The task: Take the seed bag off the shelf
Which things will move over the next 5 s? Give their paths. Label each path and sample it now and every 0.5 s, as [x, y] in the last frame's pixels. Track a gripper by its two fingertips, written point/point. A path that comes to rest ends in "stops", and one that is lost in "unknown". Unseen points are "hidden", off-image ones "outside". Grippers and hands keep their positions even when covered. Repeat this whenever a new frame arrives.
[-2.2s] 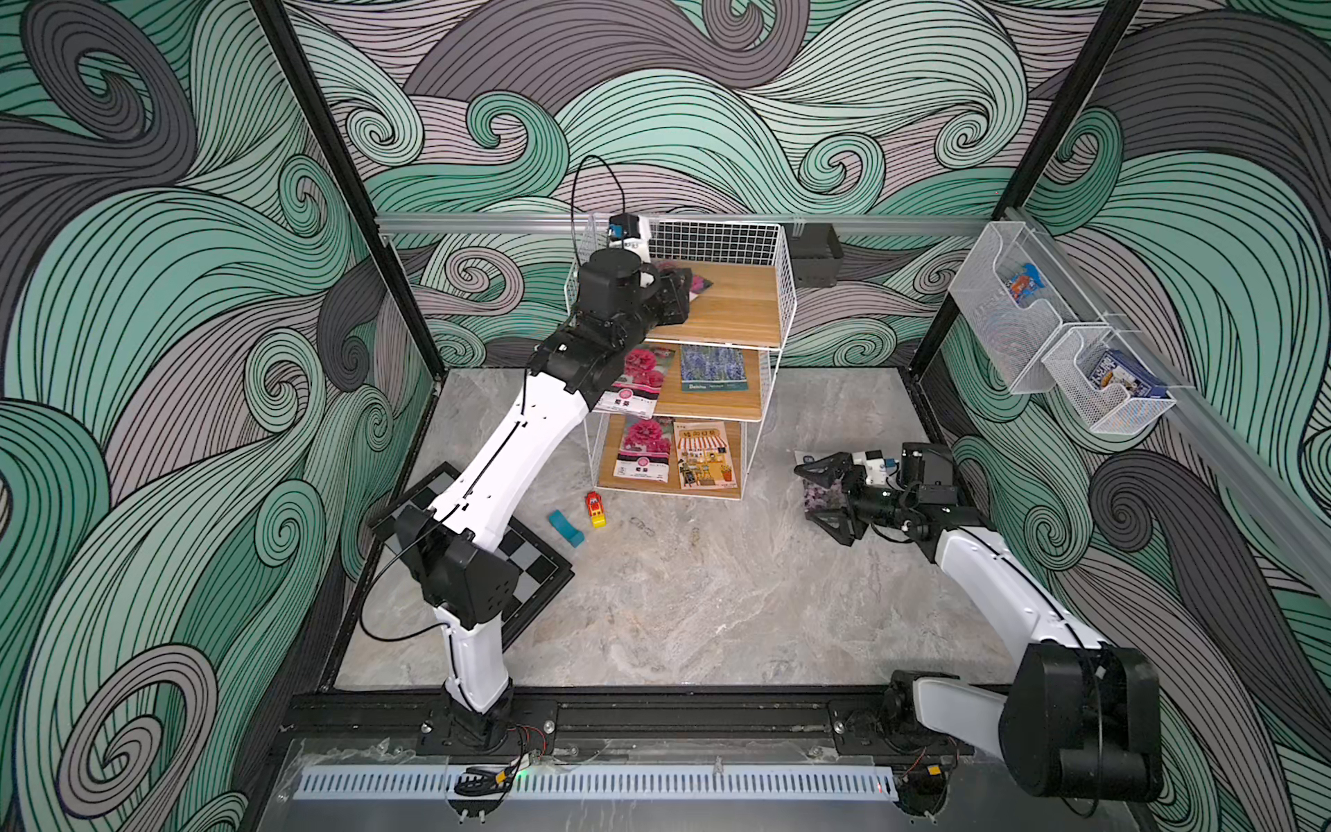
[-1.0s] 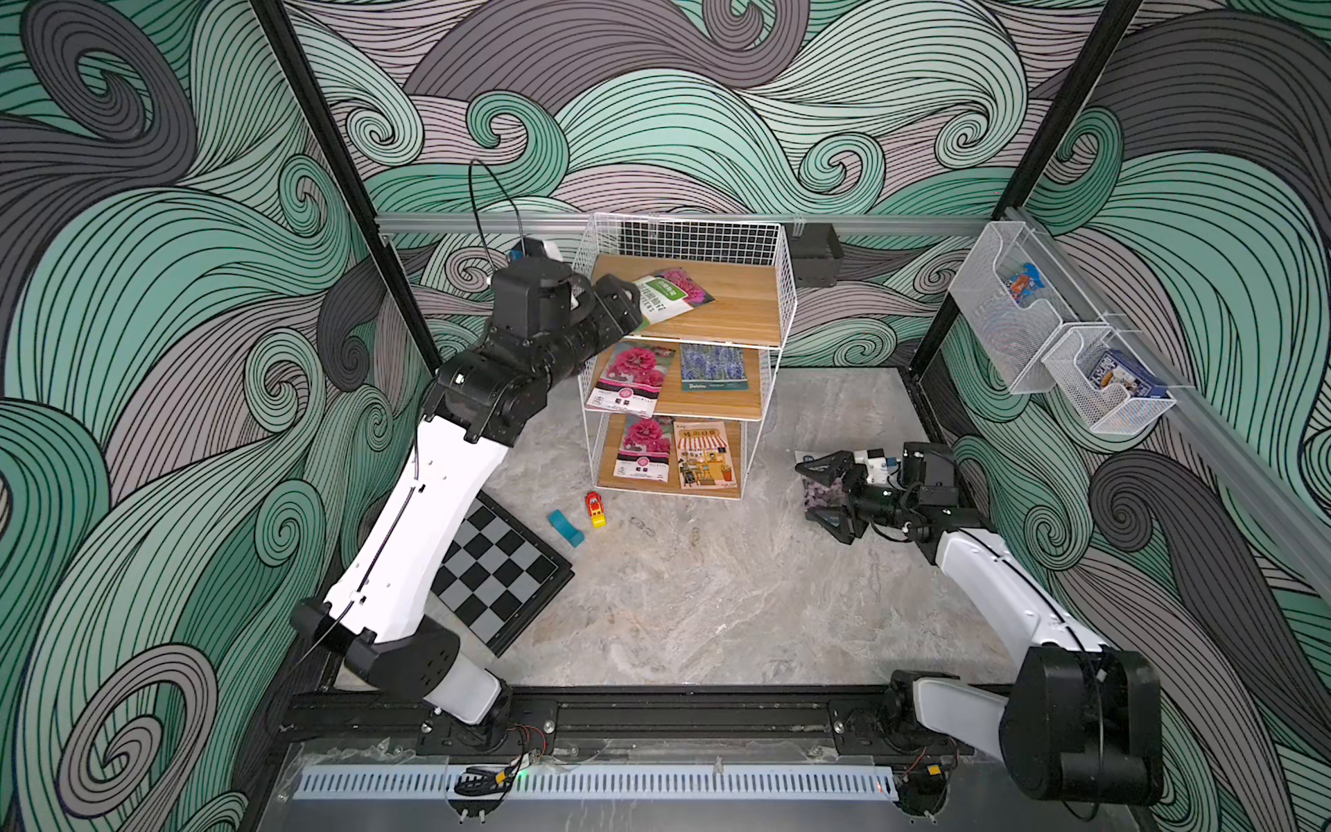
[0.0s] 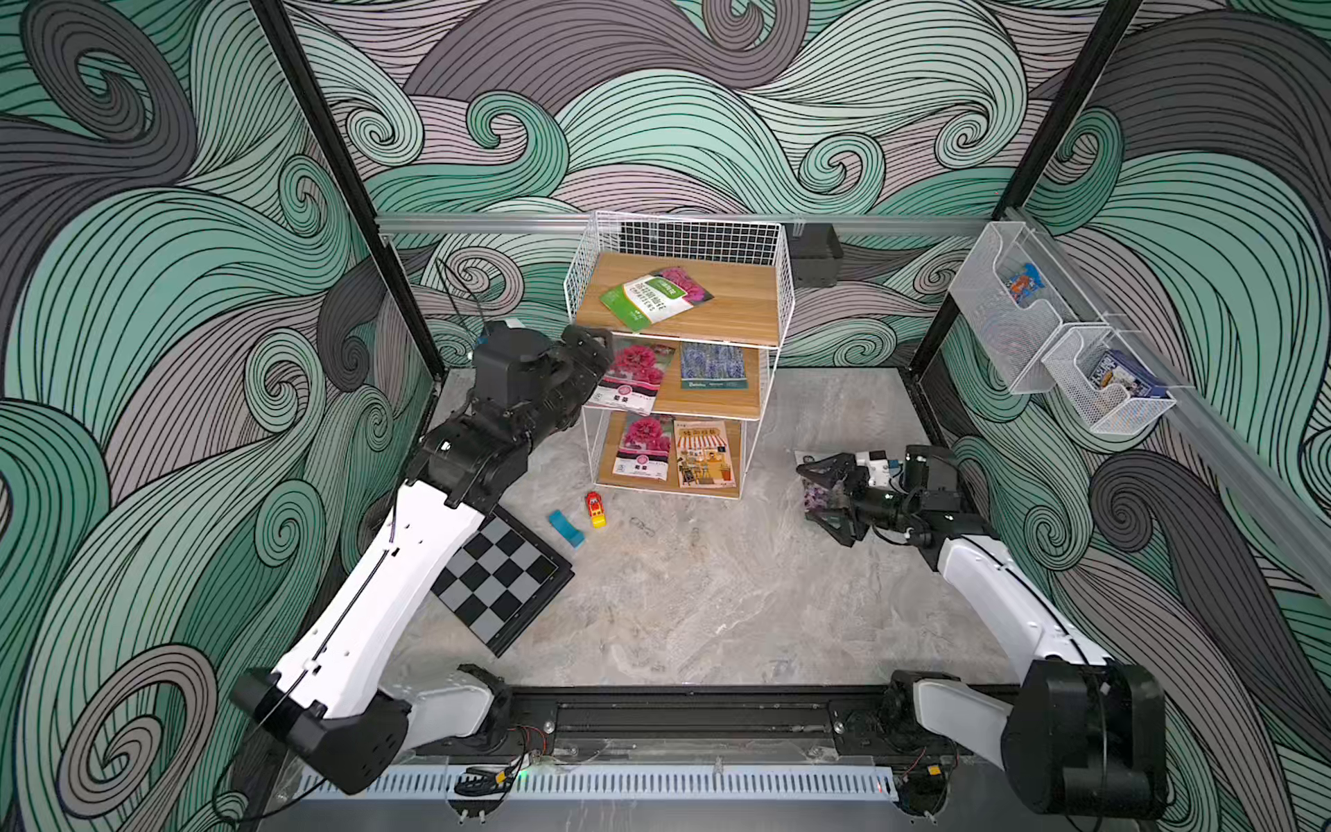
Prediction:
robot's left gripper: [583, 377]/[608, 335] [610, 358]/[633, 313] [615, 355]/[636, 310] [619, 353]/[634, 320] [628, 345]/[639, 321] [632, 339]/[640, 321] [633, 337]/[638, 325] [632, 334]/[636, 324] [633, 329]/[633, 328] [631, 328]/[632, 326] [617, 318]/[617, 316]

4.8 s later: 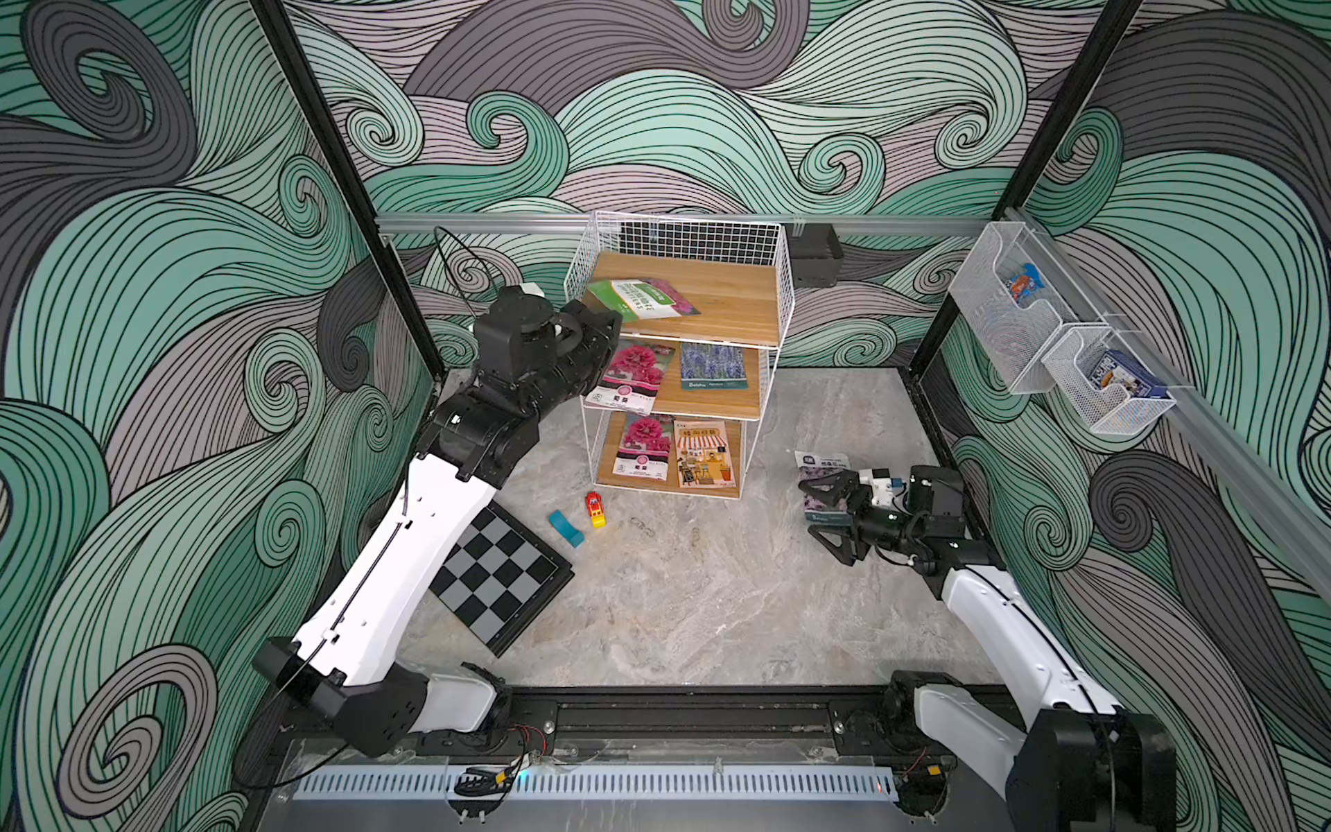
green and white seed bag: [643, 297] [636, 304] [638, 339] [636, 582] stops
robot's left gripper: [619, 318]/[620, 317] [614, 316]/[615, 315] [617, 336]/[618, 334] [639, 432]/[640, 431] [608, 445]/[646, 421] [632, 443]/[674, 416] [617, 445]/[660, 412] [613, 420]/[650, 384] [615, 413]/[638, 384] [629, 401]/[638, 388] [639, 397]/[642, 392]
robot's right gripper: [802, 484]/[811, 526] [803, 483]/[812, 524] [805, 483]/[813, 524] [804, 499]/[812, 540] [801, 511]/[814, 552] stops

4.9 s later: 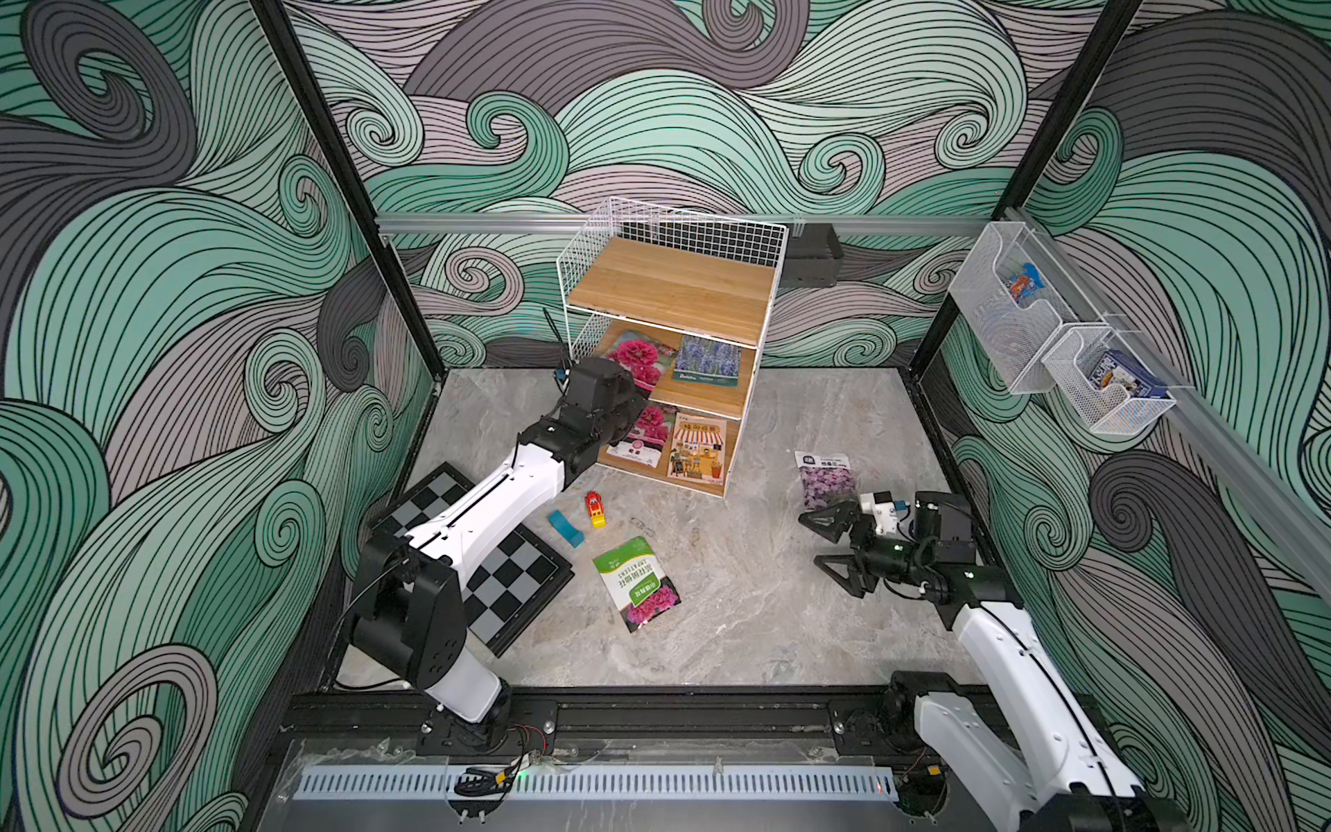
pink flower seed bag: [630, 370] [616, 379] [627, 455] [647, 513] [684, 535] [697, 543] stops
robot's left gripper: [637, 397]/[641, 391] [626, 406]/[626, 404] [606, 492]/[607, 490] [662, 548]/[663, 546] [701, 589]/[711, 564] [658, 534]/[680, 494] [673, 412]/[687, 391] [696, 377]/[700, 371] [703, 358]/[708, 351] [696, 349]/[700, 343] [701, 335]/[704, 330]

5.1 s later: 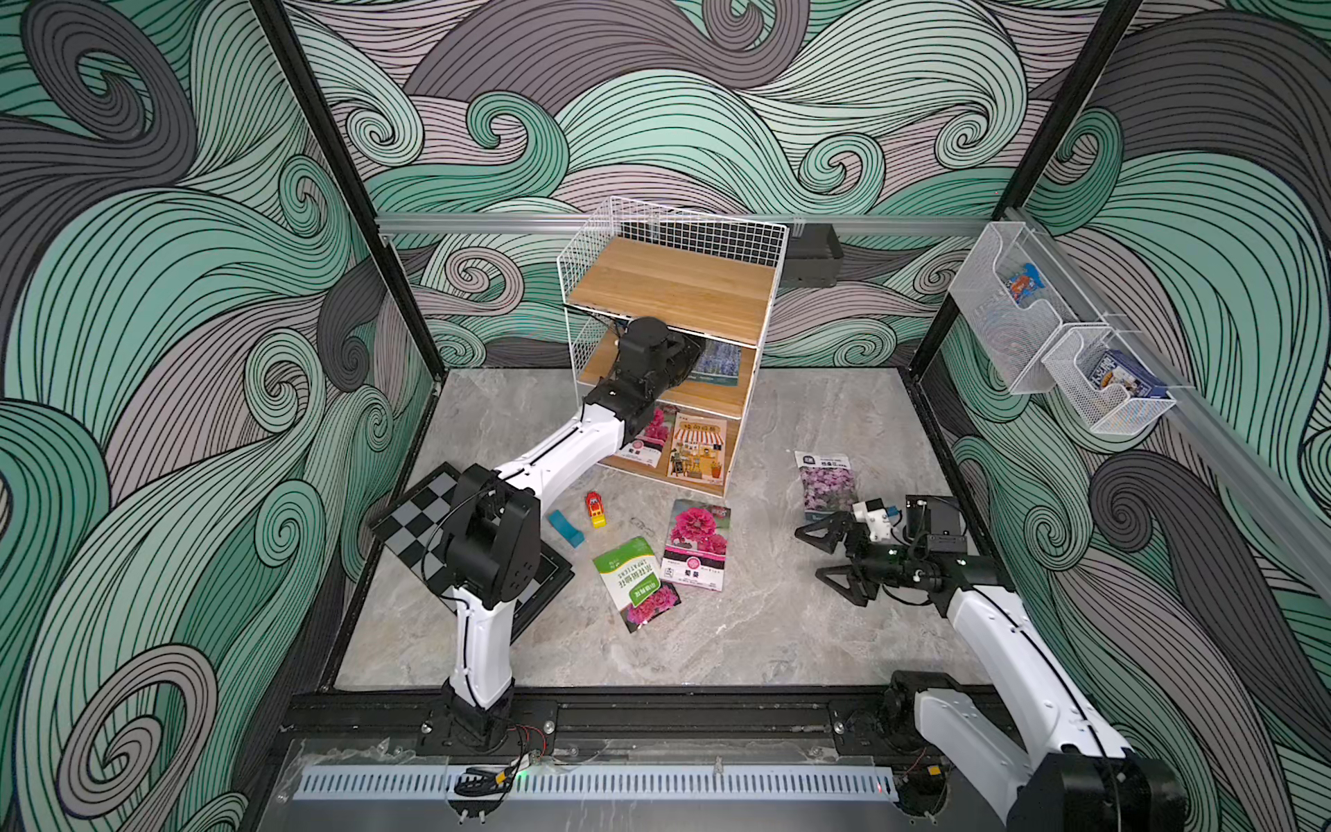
blue lavender seed bag: [709, 356] [711, 354] [711, 354] [711, 354] [710, 354] [701, 357] [692, 361] [680, 368] stops
robot's left gripper: [701, 329]/[703, 324] [701, 319]/[704, 312] [698, 331]/[705, 316] [690, 349]/[698, 334] [686, 362]/[698, 346] [682, 373]/[694, 358] [674, 386]/[687, 372] [649, 405]/[666, 389] [638, 422]/[657, 402] [639, 412]/[658, 391] [647, 393]/[664, 370]

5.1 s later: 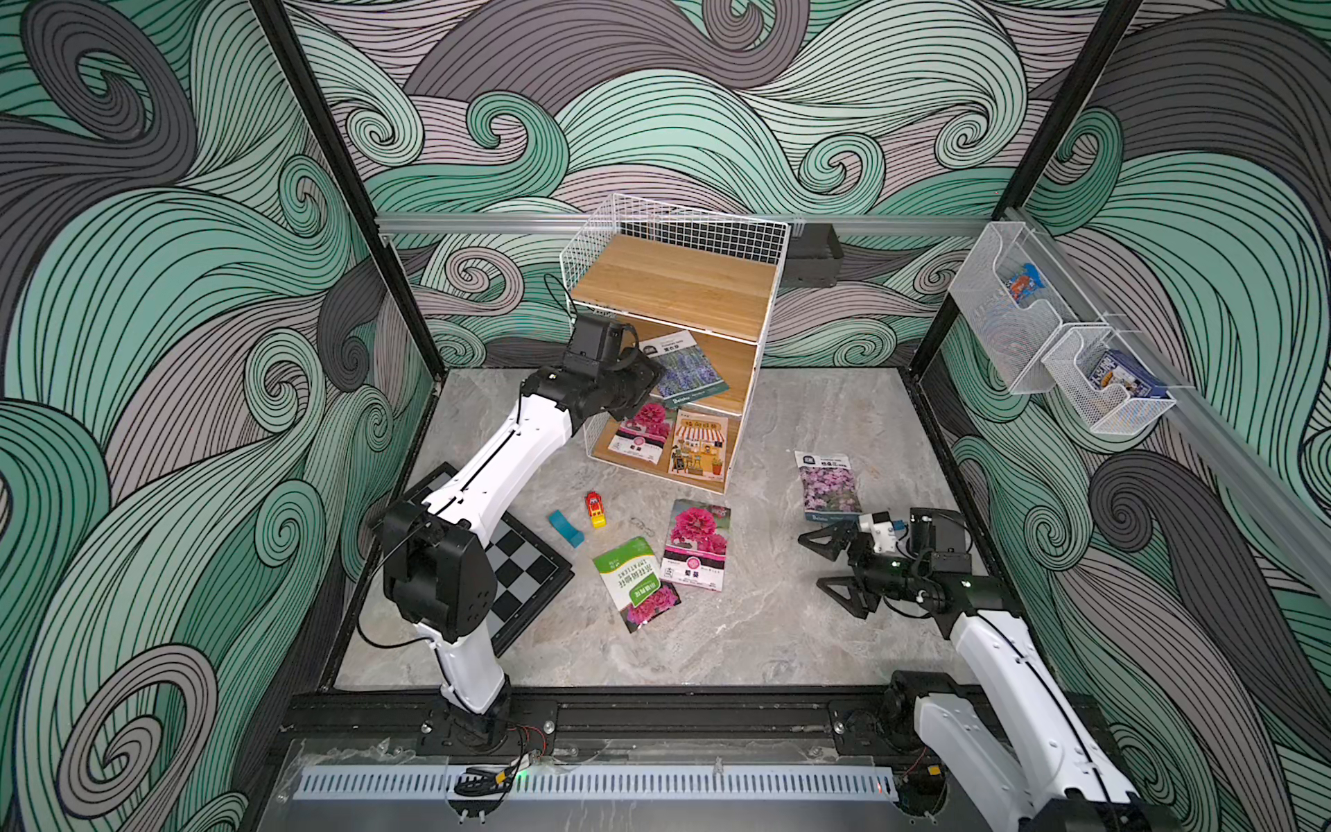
blue lavender seed bag: [680, 368] [682, 368] [685, 368] [682, 372] [663, 411] [643, 495] [713, 535] [780, 532] [794, 541] stops
robot's left gripper: [650, 394]/[667, 371] [668, 401]/[679, 383] [674, 399]/[681, 387] [675, 396]/[677, 392] [656, 419]/[657, 418] [640, 509]/[641, 507] [712, 547]/[713, 546] [780, 539]/[782, 536] [749, 564]/[775, 539] [619, 510]/[644, 478] [633, 464]/[635, 460]
robot's right gripper: [800, 538]/[818, 579] [800, 537]/[818, 578] [800, 537]/[818, 578] [800, 536]/[818, 577] [801, 527]/[819, 567] [808, 513]/[826, 553] [833, 500]/[857, 541] [852, 522]/[888, 564] [851, 529]/[888, 571] [846, 532]/[880, 575] [835, 546]/[869, 588]

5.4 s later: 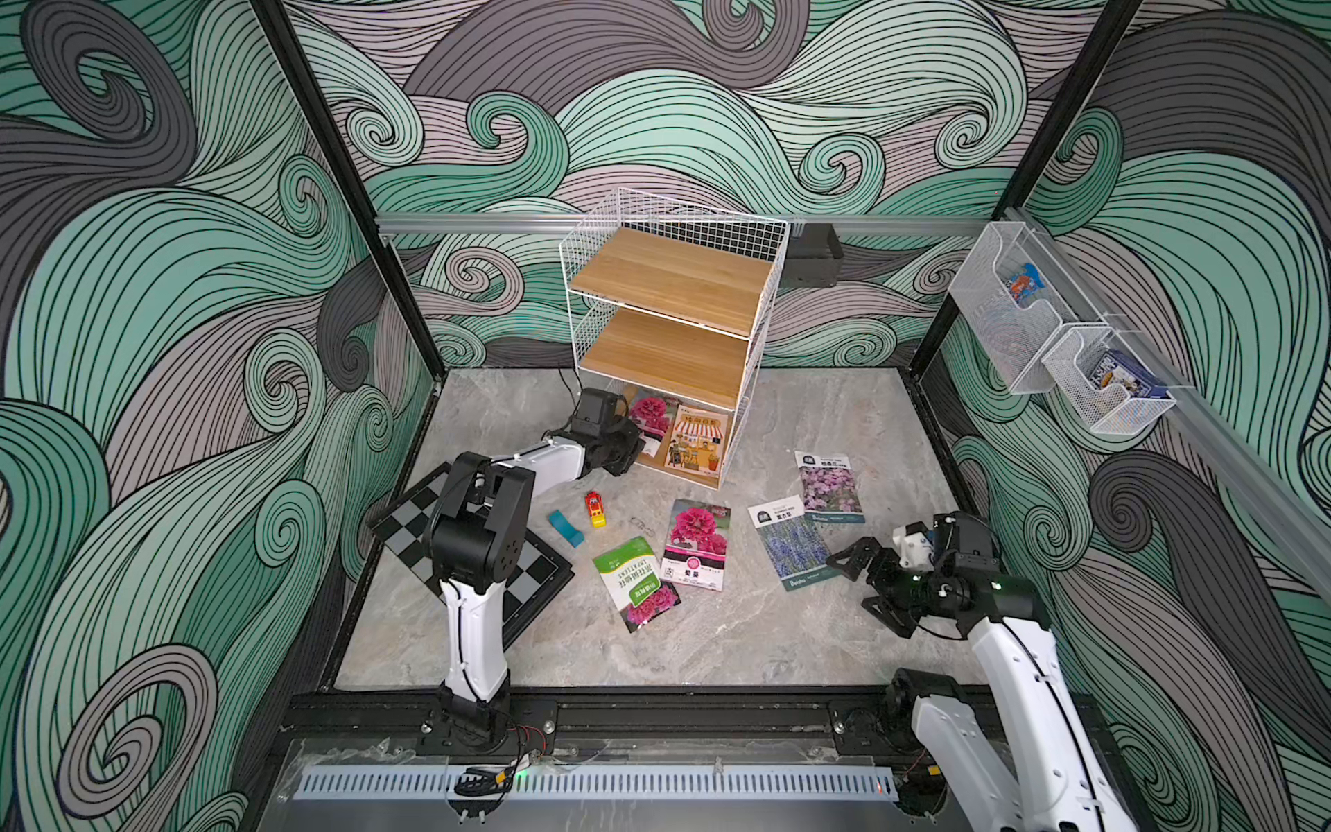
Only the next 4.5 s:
robot's left gripper: [642, 446]/[644, 442] [638, 433]/[640, 429] [636, 452]/[638, 449] [635, 459]/[635, 458] [647, 399]/[647, 397] [642, 436]/[643, 435] [636, 453]/[637, 452] [634, 457]/[636, 454] [622, 462]/[634, 440] [623, 477]/[635, 452]
robot's right gripper: [829, 561]/[862, 601] [829, 560]/[861, 600] [828, 563]/[860, 603] [827, 565]/[859, 605] [825, 577]/[857, 616] [833, 586]/[869, 625] [844, 560]/[884, 602] [853, 515]/[890, 556] [847, 521]/[881, 563] [844, 514]/[877, 555]

